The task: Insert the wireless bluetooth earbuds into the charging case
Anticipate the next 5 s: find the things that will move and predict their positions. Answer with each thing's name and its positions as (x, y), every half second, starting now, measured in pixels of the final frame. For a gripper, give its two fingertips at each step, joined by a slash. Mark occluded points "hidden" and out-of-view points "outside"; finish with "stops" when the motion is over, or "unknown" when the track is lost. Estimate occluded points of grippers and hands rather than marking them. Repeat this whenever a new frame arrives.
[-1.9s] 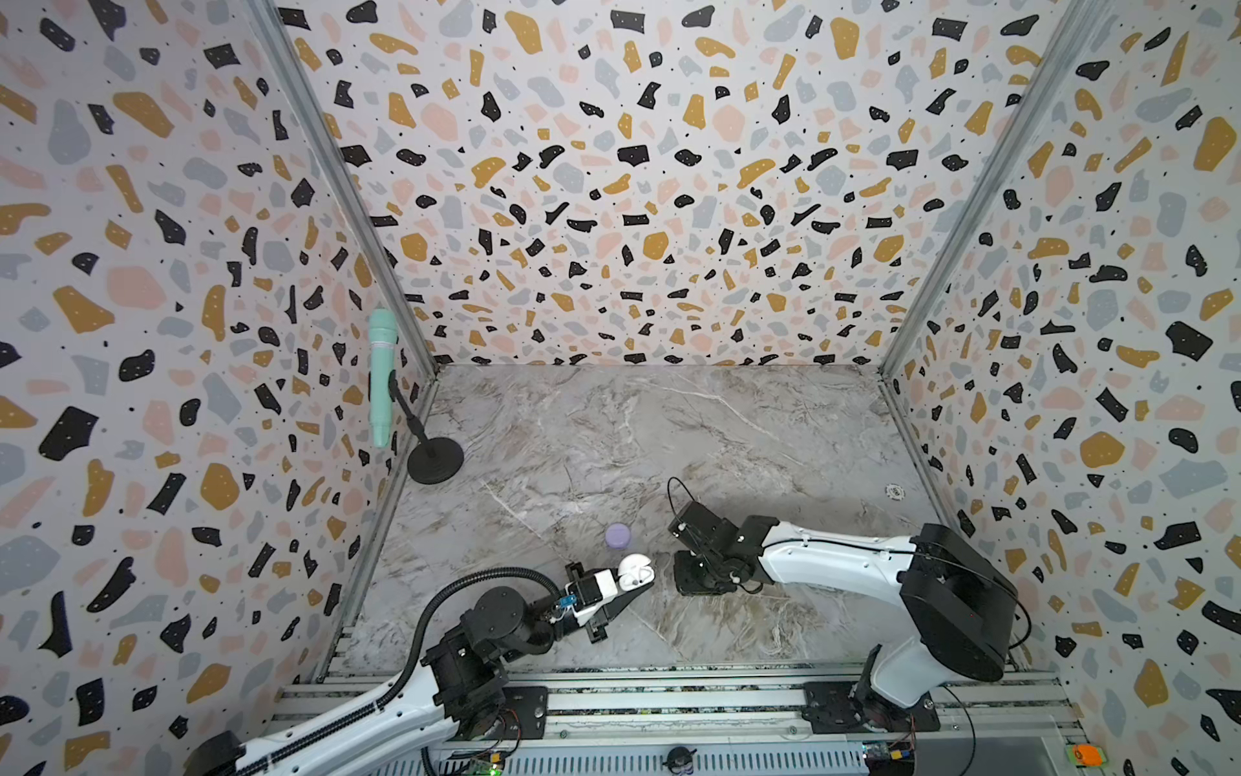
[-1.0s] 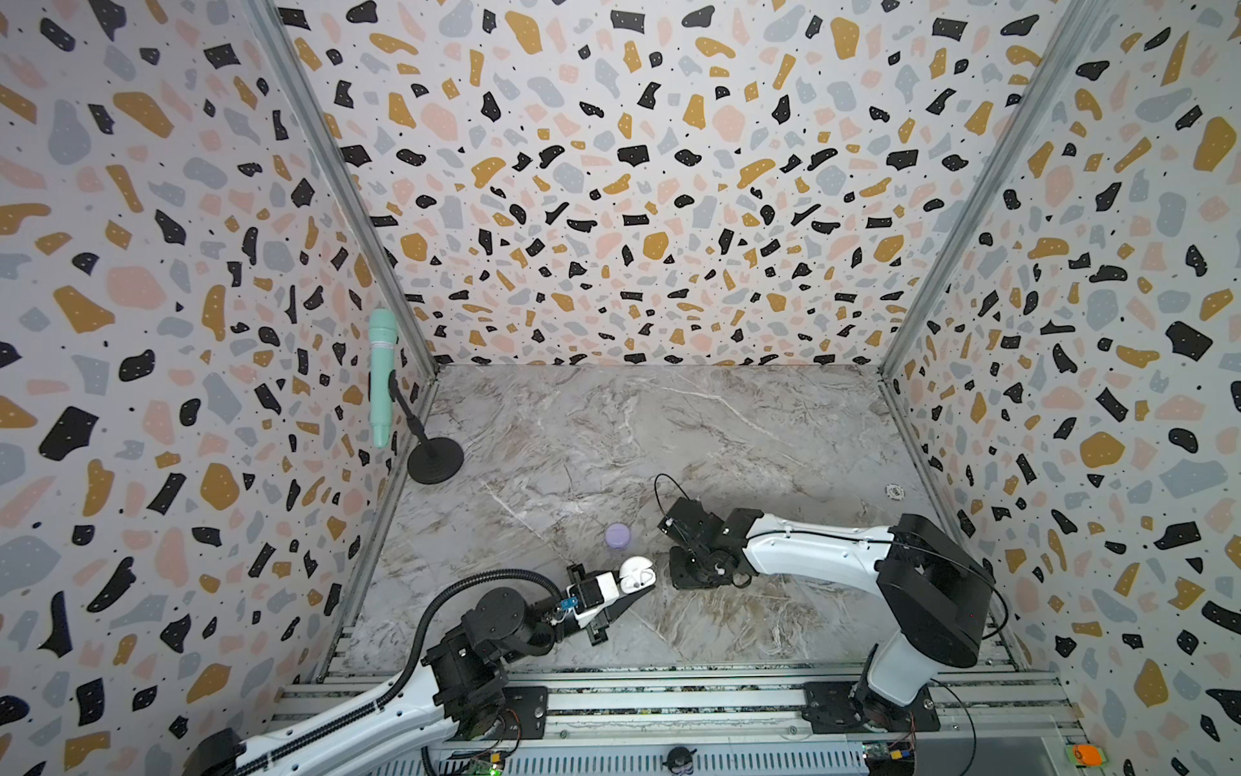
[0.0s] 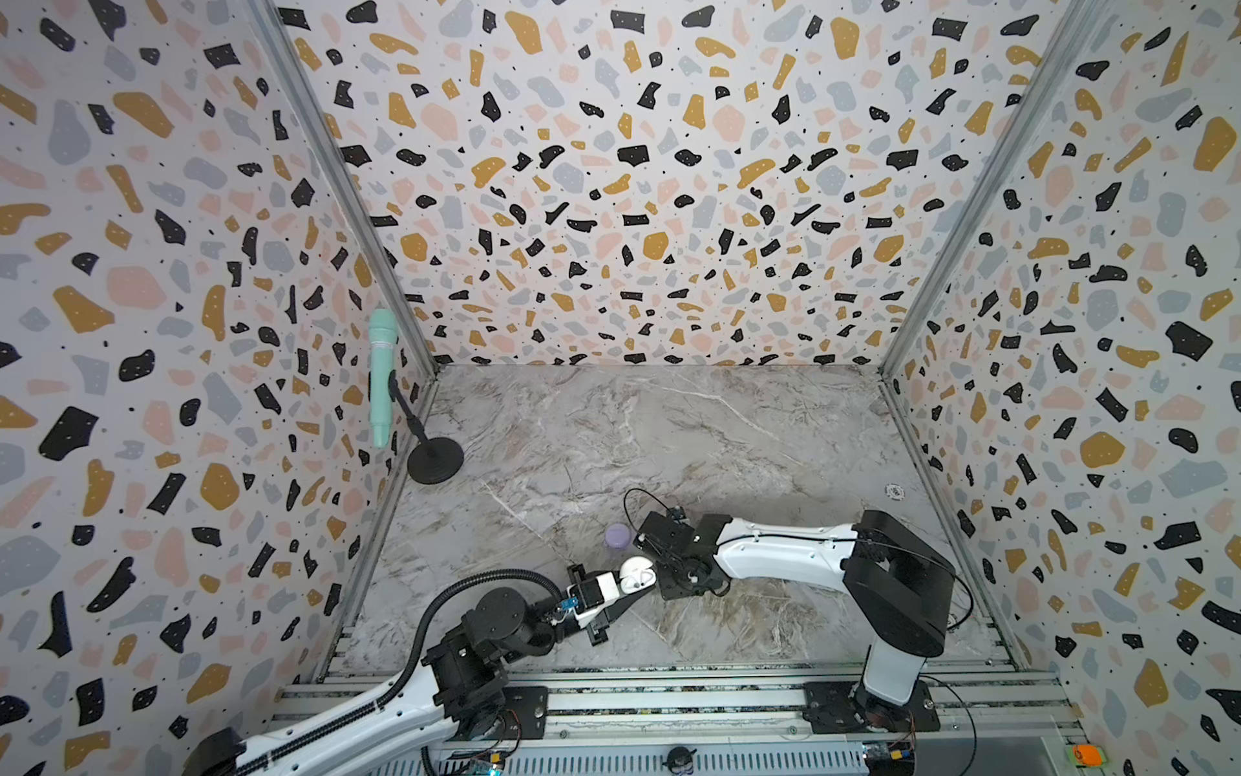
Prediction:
robot's right gripper: (680, 583)/(682, 582) (673, 579)/(686, 576) (675, 558)/(694, 555) (672, 566)/(693, 560) (674, 574)/(691, 568) (676, 578)/(689, 573) (677, 580)/(687, 575) (679, 578)/(687, 575) (677, 562)/(685, 560) (677, 536)/(685, 534) (684, 514)/(692, 512)

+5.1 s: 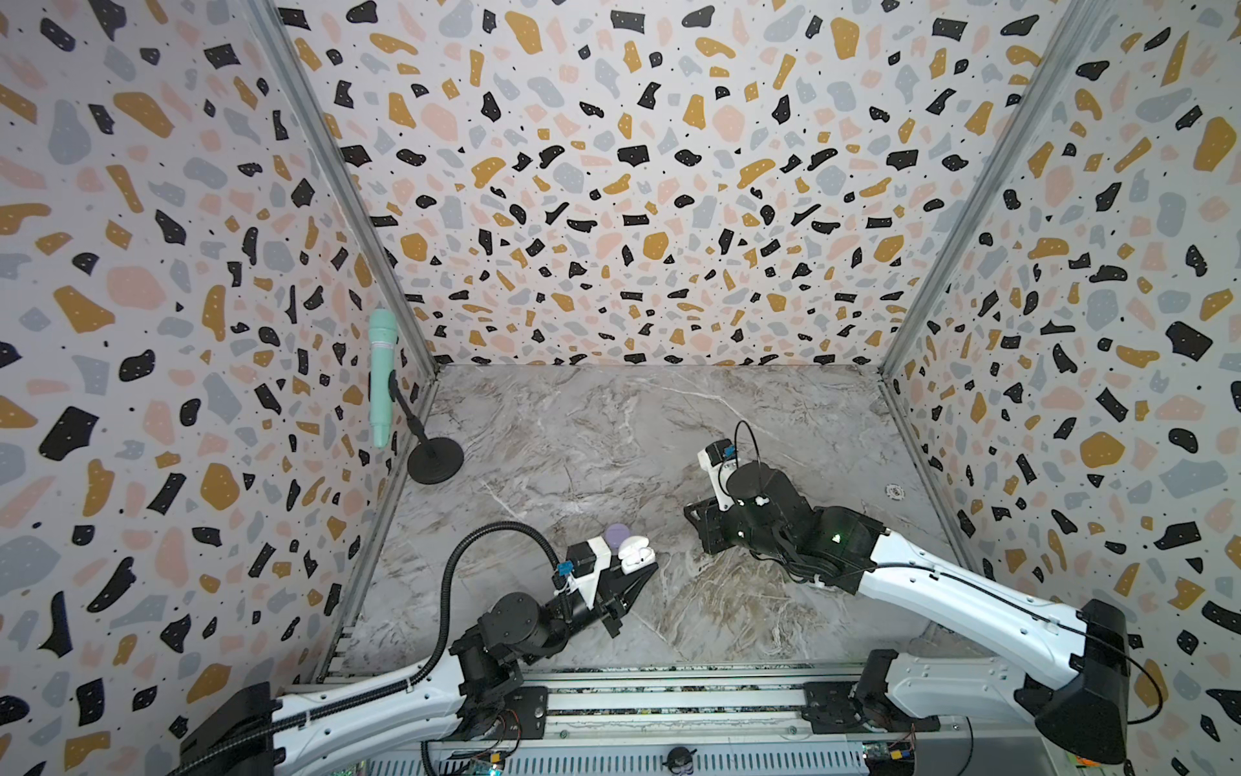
white earbud: hidden hidden (655, 518) (644, 526) (634, 545) (632, 553) stops
robot's right gripper: (685, 512)/(693, 509) (676, 511)/(684, 507) (656, 522)/(663, 516) (643, 529)/(650, 524) (634, 547)/(640, 541) (632, 558)/(638, 551) stops

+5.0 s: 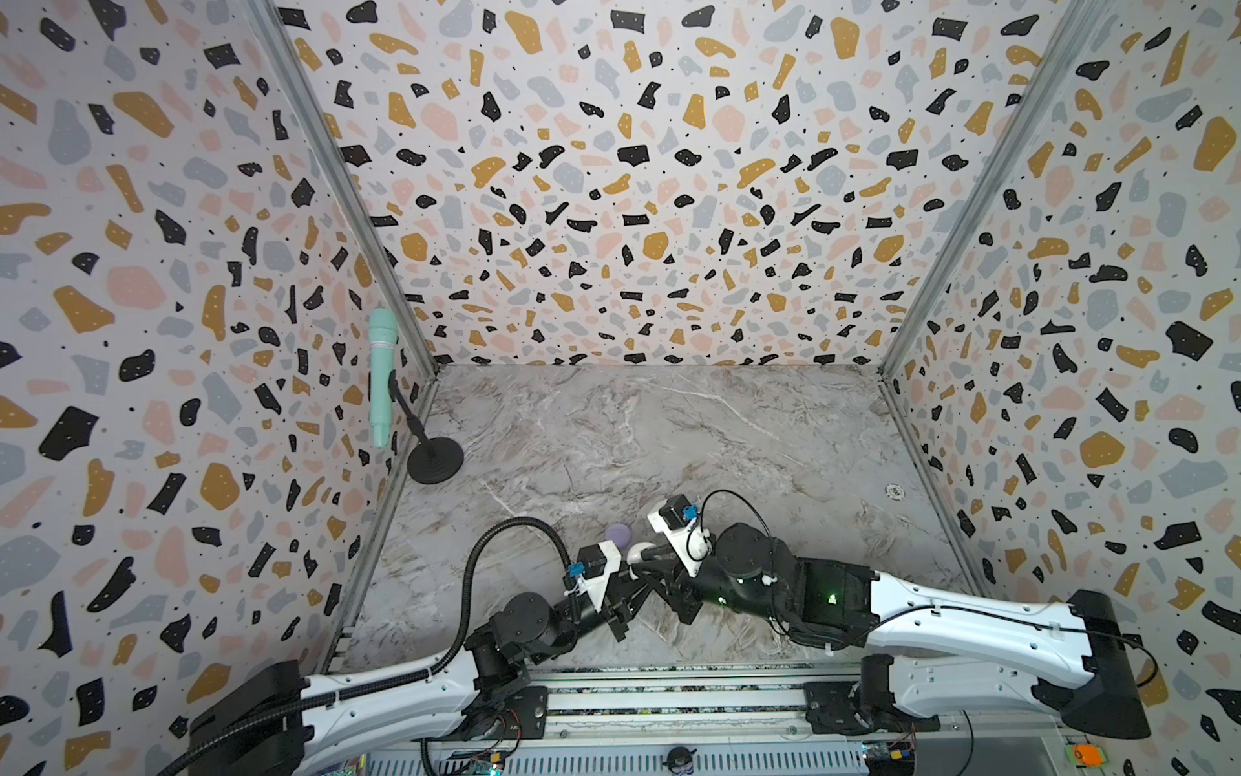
white charging case: (642, 557) (644, 559) (648, 565) (662, 569) (663, 572) (664, 575) (666, 578) (667, 579) (682, 557) (696, 537) hidden
white earbud: (634, 557) (638, 563) (644, 570) (658, 575) (659, 577) (660, 580) hidden hidden hidden hidden hidden
robot's left gripper: (654, 560)/(661, 571) (655, 561)/(662, 571) (659, 564)/(666, 576) (673, 571)/(679, 583) (674, 573)/(680, 586) (676, 575)/(681, 588) (677, 577)/(682, 590) (677, 575)/(682, 588) (692, 546)/(700, 553) (692, 542)/(702, 545) (677, 547)/(687, 548)
robot's right gripper: (633, 567)/(642, 556) (636, 569)/(657, 543) (683, 523)/(716, 491) (685, 563)/(695, 530) (679, 583)/(680, 552) (674, 599)/(669, 566) (690, 620)/(674, 577) (711, 565)/(709, 525) (718, 525)/(735, 502) (734, 511)/(763, 497) (733, 518)/(762, 503)

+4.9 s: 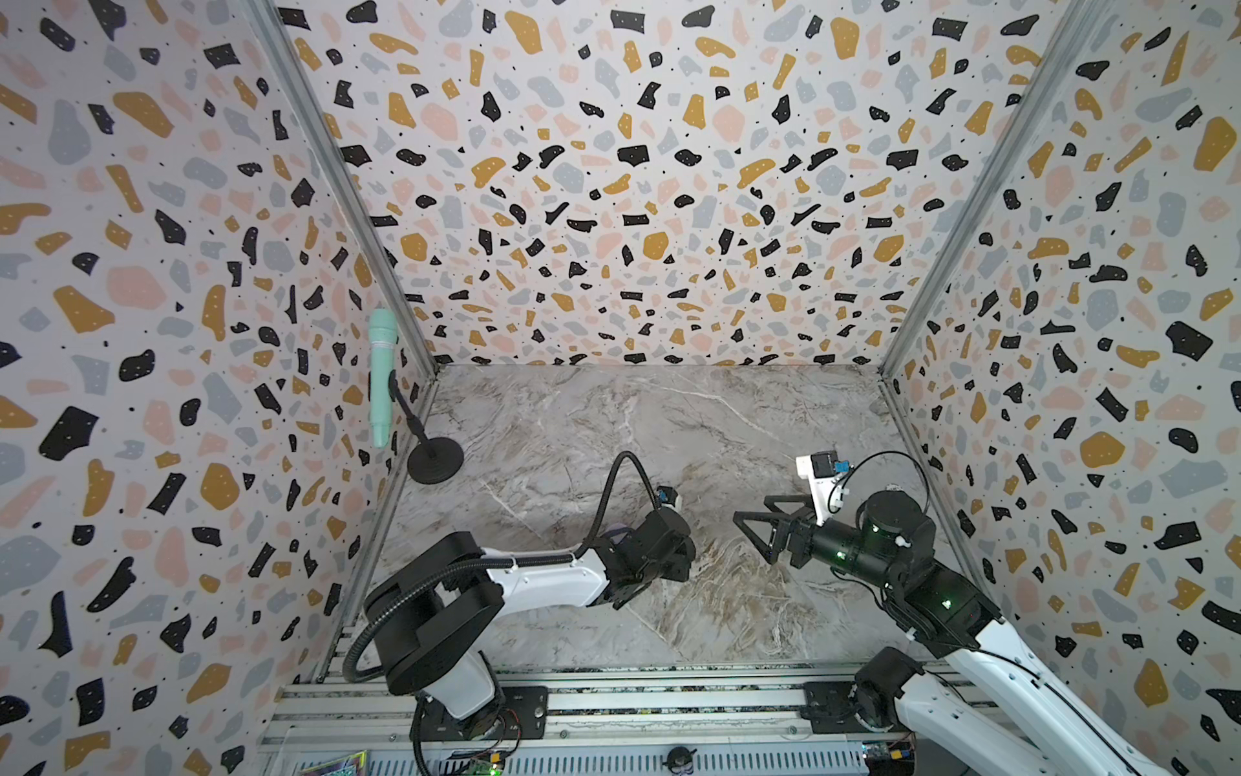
robot's left gripper: (677, 547)/(687, 549) (675, 550)/(685, 551) (674, 551)/(683, 552) (673, 551)/(683, 552) (672, 550)/(684, 551) (672, 550)/(685, 551) (663, 549)/(684, 551) (656, 550)/(678, 553) (648, 550)/(672, 553) (590, 452)/(646, 465) (479, 491)/(536, 479)
robot's right gripper: (735, 516)/(764, 501) (728, 520)/(756, 505) (726, 520)/(753, 505) (725, 522)/(751, 507) (724, 523)/(750, 508) (724, 524)/(750, 509) (724, 527)/(749, 511) (723, 527)/(749, 512) (722, 527)/(748, 511) (742, 496)/(781, 487) (824, 473)/(879, 483)

